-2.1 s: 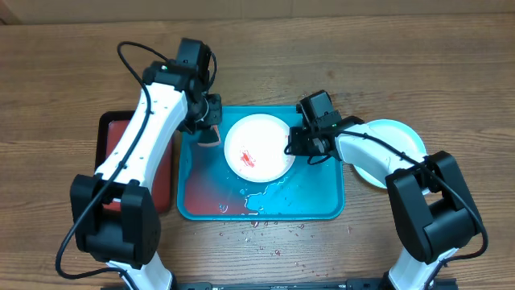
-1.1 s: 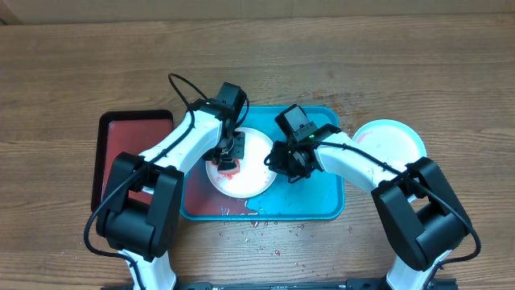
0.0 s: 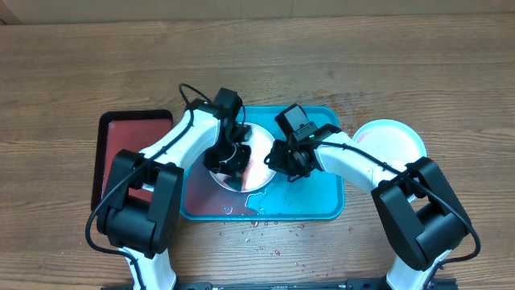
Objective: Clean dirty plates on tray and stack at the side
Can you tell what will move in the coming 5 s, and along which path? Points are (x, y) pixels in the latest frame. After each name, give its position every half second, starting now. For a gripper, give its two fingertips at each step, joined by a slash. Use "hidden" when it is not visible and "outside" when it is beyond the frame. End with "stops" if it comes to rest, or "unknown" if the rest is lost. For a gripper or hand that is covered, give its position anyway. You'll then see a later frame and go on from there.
white plate: (242, 158) (242, 160) (241, 161) (241, 162) (247, 164) (261, 152) (266, 136) (266, 126) (265, 122) (257, 138) (270, 150)
green and red sponge: (236, 173) (240, 170) (244, 166) (243, 159) (206, 142) (191, 133) (192, 134) (192, 134) (192, 135) (175, 139) (145, 148)
robot's left gripper: (242, 176)/(242, 176) (246, 140)/(246, 140) (222, 168)/(223, 168) (257, 151)/(258, 151) (186, 136)/(186, 136) (190, 124)/(190, 124) (191, 124)/(192, 124) (191, 124)/(192, 124) (191, 125)/(192, 125) (173, 122)/(173, 122) (136, 134)/(136, 134)
robot's right gripper: (277, 168)/(277, 168) (277, 168)/(277, 168) (277, 168)/(277, 168) (276, 168)/(277, 168) (277, 171)/(277, 171) (309, 145)/(309, 145) (304, 136)/(304, 136) (304, 133)/(304, 133) (304, 132)/(304, 132) (296, 142)/(296, 142) (304, 158)/(304, 158)

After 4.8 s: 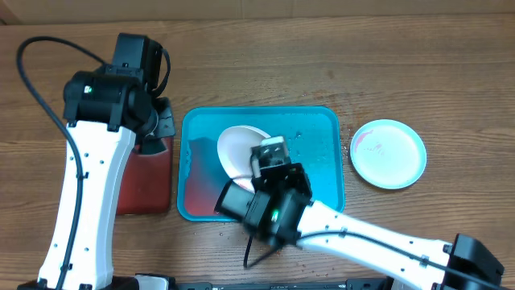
white plate: (249, 160) (304, 137) (394, 128) (390, 149) (389, 153) stops
green and red sponge: (152, 143) (135, 157) (132, 164) (135, 165) (135, 161) stops
robot's left gripper: (146, 131)/(146, 131) (125, 147)/(126, 146) (123, 159)/(123, 159) (129, 158)/(129, 158) (131, 154)/(132, 154) (127, 159)/(144, 156) (107, 124)/(151, 118) (94, 83)/(141, 77) stops
robot's right gripper: (293, 162)/(293, 162) (346, 140)/(346, 141) (424, 153)/(424, 153) (415, 172)/(423, 179) (393, 132)/(421, 154) (351, 133)/(386, 147) (364, 105)/(405, 116) (378, 90)/(422, 98) (381, 78)/(429, 76) (365, 146)/(411, 130) (352, 172)/(393, 159)

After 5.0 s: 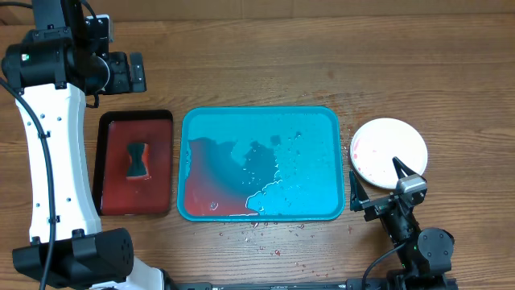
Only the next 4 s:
robot's left gripper: (95, 83)/(142, 77) (95, 83)/(142, 77) (95, 83)/(142, 77) (50, 79)/(121, 78) (86, 143)/(145, 140) (132, 165)/(178, 167) (137, 169)/(182, 171) stops

